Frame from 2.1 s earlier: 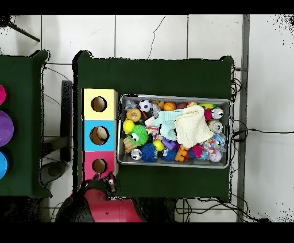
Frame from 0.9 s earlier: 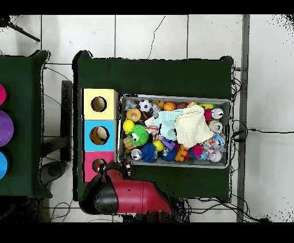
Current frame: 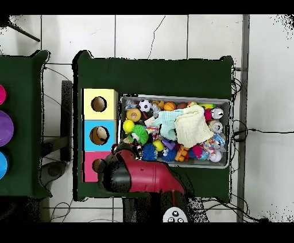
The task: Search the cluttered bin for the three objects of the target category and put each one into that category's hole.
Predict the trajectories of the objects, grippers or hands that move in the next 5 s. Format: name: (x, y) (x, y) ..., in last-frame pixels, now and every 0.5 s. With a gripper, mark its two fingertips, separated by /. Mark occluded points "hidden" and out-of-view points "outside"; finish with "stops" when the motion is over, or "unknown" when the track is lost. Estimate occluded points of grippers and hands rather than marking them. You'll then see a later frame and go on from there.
multicolored polka-dot cloth: (153, 132) (153, 132) (153, 132) (153, 132) (153, 132) (152, 131) (151, 130) (150, 129) (146, 127) (137, 126) (125, 131)
gripper: (126, 141)/(136, 140) (137, 130)/(147, 128) (144, 124)/(153, 123) (148, 127)/(157, 125) (149, 131)/(158, 129) (148, 134)/(156, 132) (152, 128)/(152, 128) (152, 127)/(152, 127) (146, 127)/(146, 127) (135, 124)/(135, 124) (127, 129)/(127, 129)

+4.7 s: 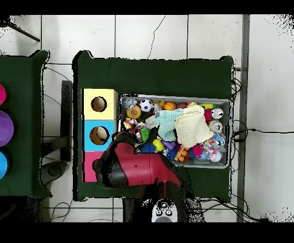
multicolored polka-dot cloth: (133, 126) (120, 134) (102, 139) (89, 139) (85, 133) (88, 128) (89, 122) (89, 111) (90, 101) (92, 92) (95, 92)
gripper: (133, 124)/(133, 124) (123, 131)/(123, 131) (102, 142)/(102, 142) (88, 140)/(88, 140) (83, 132)/(83, 132) (86, 128)/(86, 128) (87, 122)/(87, 122) (88, 112)/(88, 112) (86, 101)/(86, 101) (90, 91)/(90, 91) (98, 90)/(98, 90)

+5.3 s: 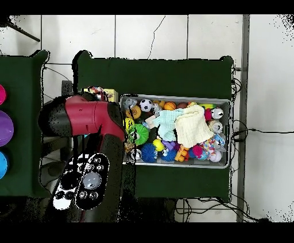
multicolored polka-dot cloth: (96, 93) (100, 97) (101, 99) (101, 100) (101, 101) (100, 102) hidden hidden (97, 103) stops
gripper: (99, 92)/(99, 92) (101, 95)/(101, 95) (104, 99)/(104, 99) (104, 101)/(104, 101) (102, 101)/(102, 101) (101, 104)/(101, 104) (102, 106)/(102, 106) (101, 106)/(101, 106) (99, 106)/(99, 106) (93, 102)/(93, 102) (94, 102)/(94, 102)

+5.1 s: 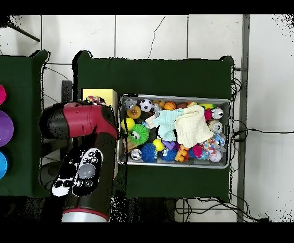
gripper: (94, 102)/(94, 102) (94, 104)/(103, 103) (94, 105)/(103, 103) (92, 103)/(101, 102) (91, 106)/(100, 104) (96, 104)/(106, 103) (112, 111)/(121, 110) (131, 120)/(141, 120) (142, 127)/(152, 128) (149, 136)/(158, 138) (162, 144)/(171, 146)

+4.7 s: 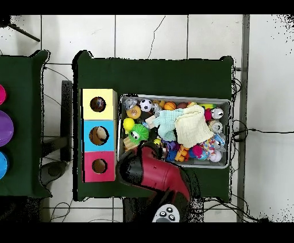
gripper: (157, 140)/(166, 142) (165, 148)/(174, 150) (168, 151)/(178, 153) (173, 155)/(182, 157) (183, 159)/(192, 161) (179, 157)/(188, 158) (178, 153)/(187, 154) (183, 152)/(192, 153) (189, 149)/(198, 151) (194, 144)/(203, 146) (197, 139)/(206, 140)

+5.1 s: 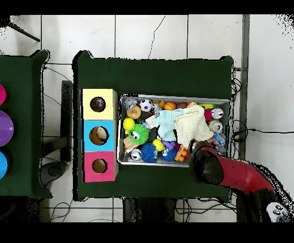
gripper: (197, 139)/(207, 140) (204, 135)/(213, 137) (205, 134)/(215, 135) (200, 139)/(209, 139) (198, 142)/(207, 142) (199, 143)/(208, 143) (199, 144)/(208, 144) (198, 146)/(207, 147) (202, 146)/(211, 146) (207, 145)/(216, 145) (207, 146)/(216, 147)

